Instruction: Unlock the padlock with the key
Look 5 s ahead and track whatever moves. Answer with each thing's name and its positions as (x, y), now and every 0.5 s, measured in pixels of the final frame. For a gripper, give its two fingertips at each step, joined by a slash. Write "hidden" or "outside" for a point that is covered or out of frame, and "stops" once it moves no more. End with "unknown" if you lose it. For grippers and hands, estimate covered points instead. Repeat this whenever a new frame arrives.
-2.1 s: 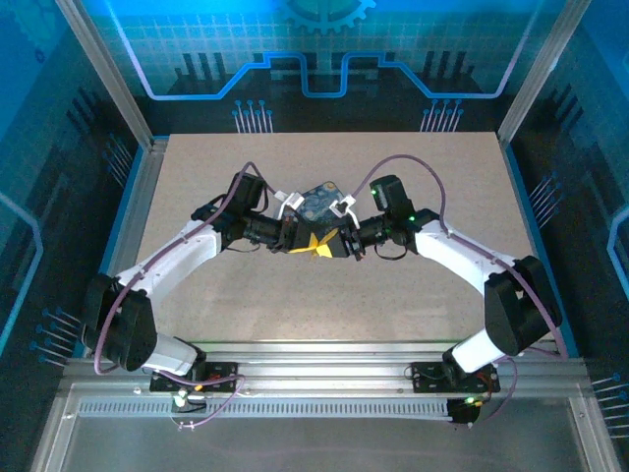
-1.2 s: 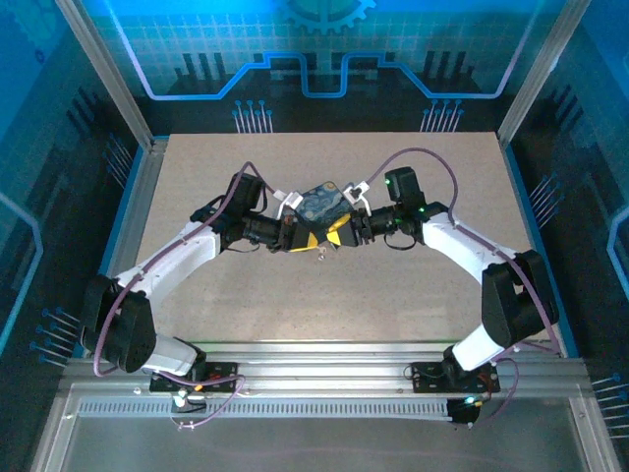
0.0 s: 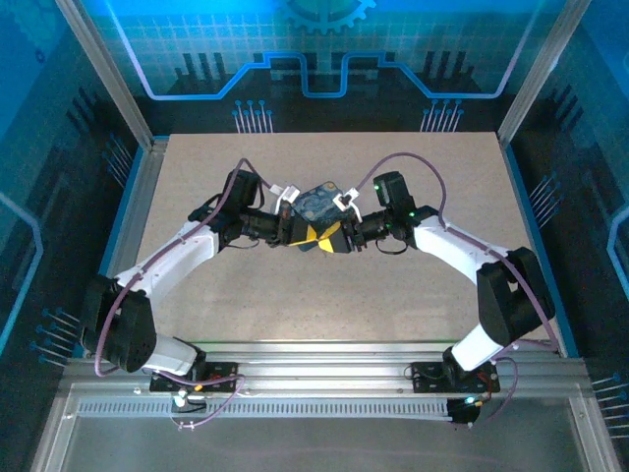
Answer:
silver keys on a ring: (321, 246) (320, 246) (325, 249) (350, 243) (374, 237) (383, 236) (375, 242) (349, 258) (342, 250) (339, 241) (338, 239)
small padlock: hidden hidden (329, 232) hidden hidden hidden hidden (323, 219) stops
robot's left gripper: (314, 237)/(315, 237) (314, 239)/(314, 239) (301, 230)/(308, 227) (311, 255)/(329, 250) (325, 245)/(343, 235) (324, 249)/(339, 239) (327, 245)/(334, 241) (321, 223)/(328, 217) (325, 226)/(331, 218) stops
robot's right gripper: (321, 245)/(321, 241) (321, 244)/(321, 244) (326, 246)/(326, 246) (357, 238)/(357, 238) (382, 237)/(382, 237) (386, 232)/(386, 232) (384, 234)/(385, 234) (352, 254)/(353, 254) (344, 248)/(344, 248) (341, 238)/(341, 238) (339, 231)/(339, 231)

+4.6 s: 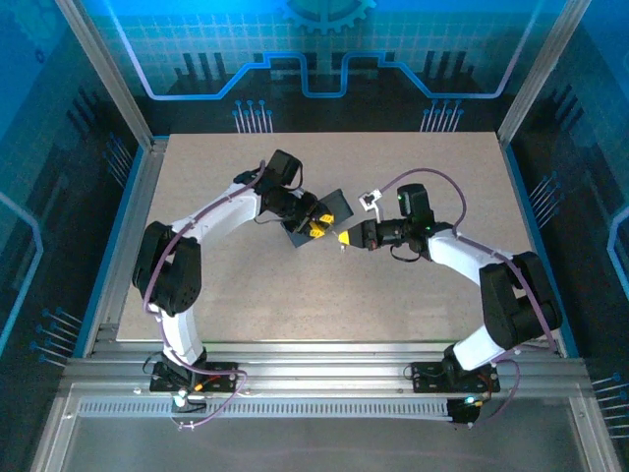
silver keys on a ring: (339, 240) (338, 239) (337, 238) (334, 237) (329, 238) (328, 237) (325, 235) (321, 233) (316, 231) (310, 230) (311, 234)
small padlock: (323, 224) (323, 224) (321, 225) (317, 227) (314, 227) (314, 227) (313, 225) (311, 224) (309, 223) (304, 223) (305, 227)
dark blue box with patterned lid: (316, 216) (316, 216) (314, 217) (309, 218) (307, 218) (305, 217) (305, 216) (303, 215) (299, 215) (292, 217) (292, 220)
robot's left gripper: (325, 230)/(331, 223) (325, 231)/(331, 223) (324, 230)/(330, 222) (317, 232)/(324, 225) (315, 232)/(321, 225) (314, 232)/(321, 224) (314, 231)/(320, 223) (311, 228)/(317, 221) (310, 228)/(316, 220) (304, 228)/(310, 220) (305, 232)/(310, 224)
robot's right gripper: (341, 237)/(341, 237) (339, 232)/(339, 232) (339, 236)/(339, 236) (337, 236)/(337, 236) (330, 237)/(330, 237) (328, 236)/(329, 236) (326, 234)/(326, 234) (322, 229)/(322, 229) (317, 226)/(317, 226) (309, 226)/(311, 227) (330, 220)/(335, 220)

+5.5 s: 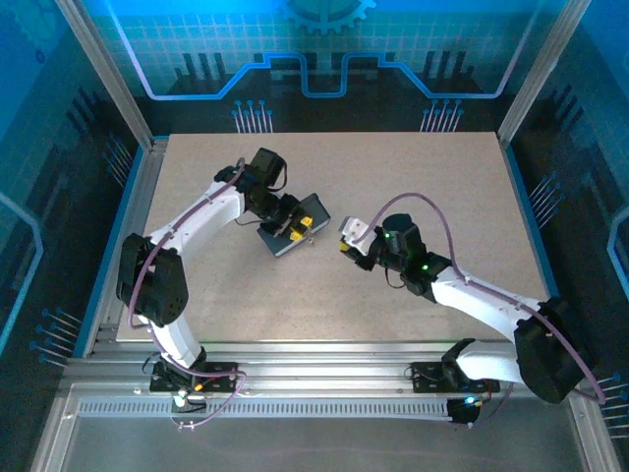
robot's right gripper: (342, 241)/(347, 233) (319, 238)/(321, 229) (314, 245)/(315, 236) (311, 241)/(312, 235) (311, 232)/(311, 232) (310, 228)/(310, 228) (303, 229)/(308, 238) (331, 224)/(338, 223) (320, 241)/(323, 230) (315, 235)/(315, 225) (315, 234)/(314, 225)

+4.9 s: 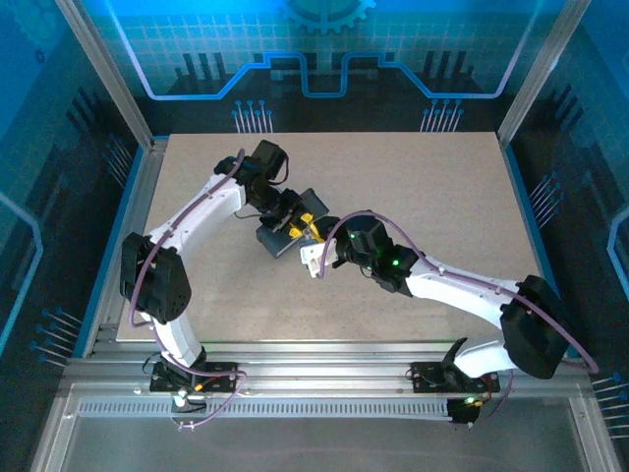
dark blue box with patterned lid: (292, 222) (292, 222) (292, 223) (293, 224) (295, 227) (297, 227) (300, 223) (303, 220) (304, 223) (300, 230) (298, 235)
robot's left gripper: (302, 231)/(309, 223) (302, 231)/(309, 223) (302, 231)/(309, 223) (302, 231)/(308, 223) (303, 231)/(309, 223) (306, 229)/(312, 220) (310, 225)/(316, 216) (312, 222)/(318, 214) (315, 224)/(321, 216) (314, 224)/(320, 216) (306, 236)/(312, 228)
robot's right gripper: (315, 234)/(314, 225) (315, 235)/(314, 227) (311, 231)/(310, 226) (309, 228)/(309, 227) (311, 229)/(311, 229) (313, 228)/(313, 228) (315, 226)/(315, 226) (316, 224)/(316, 224) (319, 226)/(319, 226) (324, 219)/(325, 226) (353, 198)/(360, 202)

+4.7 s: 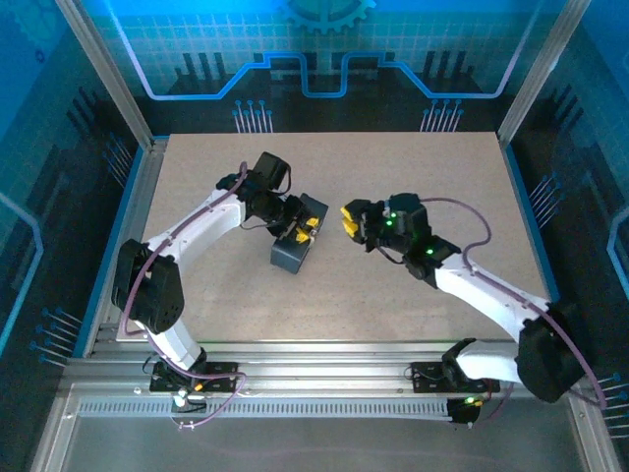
robot's right gripper: (343, 208)/(344, 218) (334, 217)/(341, 210) (326, 244)/(328, 232) (315, 245)/(315, 234) (309, 242)/(309, 234) (309, 240)/(309, 236) (308, 240)/(308, 238) (309, 241)/(309, 241) (311, 248)/(315, 239) (313, 242)/(315, 231) (319, 244)/(319, 233)

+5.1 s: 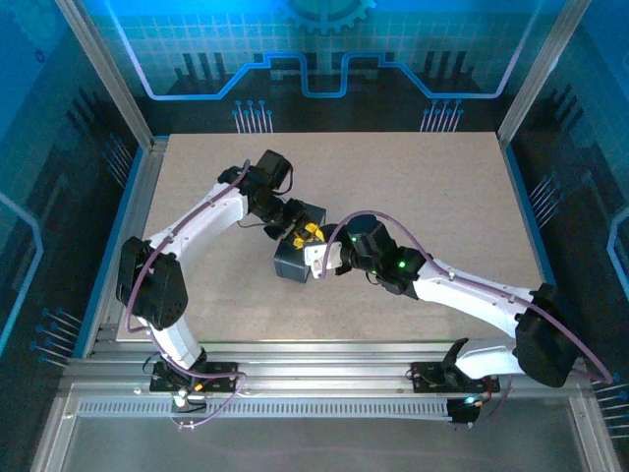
silver keys on a ring: (311, 238) (309, 238) (308, 238) (307, 237) (307, 237) (311, 232) (315, 226) (318, 225) (319, 230) (317, 234) (314, 237)
small padlock: (306, 235) (303, 235) (302, 235) (301, 235) (301, 235) (306, 227) (310, 221) (313, 221) (314, 226) (311, 230) (310, 233)
dark blue box with patterned lid: (300, 242) (297, 243) (296, 243) (295, 244) (294, 244) (299, 236) (304, 230) (307, 231) (308, 237) (305, 241) (303, 245)
robot's left gripper: (307, 242)/(314, 234) (305, 243)/(312, 235) (304, 242)/(311, 234) (302, 241)/(309, 234) (302, 242)/(308, 234) (304, 239)/(310, 231) (312, 226)/(317, 218) (314, 224)/(319, 215) (315, 237)/(321, 229) (314, 239)/(320, 231) (311, 240)/(316, 232)
robot's right gripper: (320, 244)/(319, 233) (314, 246)/(313, 237) (309, 243)/(308, 237) (307, 240)/(307, 239) (307, 241)/(307, 240) (309, 236)/(309, 236) (318, 226)/(318, 226) (319, 223)/(319, 223) (336, 212)/(341, 220) (324, 222)/(336, 230) (315, 226)/(325, 231)

